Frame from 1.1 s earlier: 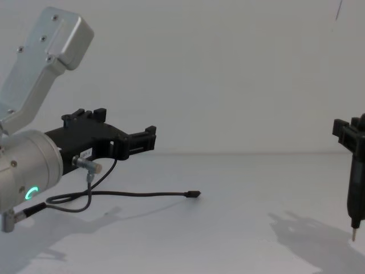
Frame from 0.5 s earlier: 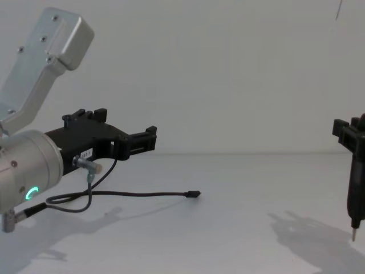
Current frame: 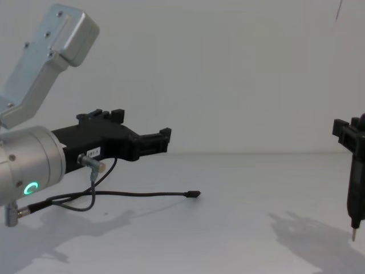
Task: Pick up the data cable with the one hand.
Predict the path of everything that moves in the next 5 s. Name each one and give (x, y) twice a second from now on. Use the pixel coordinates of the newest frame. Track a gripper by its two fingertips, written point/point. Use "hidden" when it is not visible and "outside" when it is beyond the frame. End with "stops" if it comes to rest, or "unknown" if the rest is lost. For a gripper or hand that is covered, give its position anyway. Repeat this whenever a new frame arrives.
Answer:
black data cable: (111, 188) (111, 188) (111, 188) (111, 188) (111, 188) (111, 188) (112, 191) (113, 192) (115, 192) (121, 189) (129, 183)
left gripper: (168, 134)/(120, 115) (165, 153)/(126, 132) (163, 173)/(132, 149) (162, 189)/(136, 162) (162, 198)/(138, 168) (162, 206)/(140, 174) (163, 215)/(147, 184) (160, 211)/(152, 193) (156, 206)/(154, 197) (156, 194)/(155, 189) (158, 177)/(156, 173)

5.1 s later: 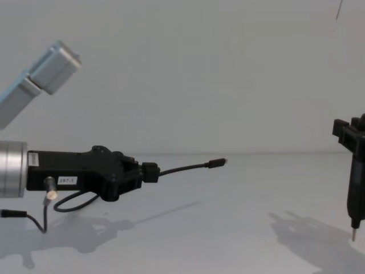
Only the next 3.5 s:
black data cable: (130, 182) (137, 179) stops
black voltage tester pen: (358, 177) (358, 177) (358, 173) (346, 126) (312, 63) (289, 52) (281, 61) (276, 72)
left gripper: (158, 174)/(156, 170) (155, 167)/(153, 162) (153, 164)/(152, 158) stops
right gripper: (337, 127)/(355, 124) (337, 127)/(355, 124) (338, 123)/(355, 121) (330, 76)/(348, 77) (303, 12)/(319, 15) (282, 0)/(297, 2) (275, 8)/(289, 12) (270, 19)/(283, 24)

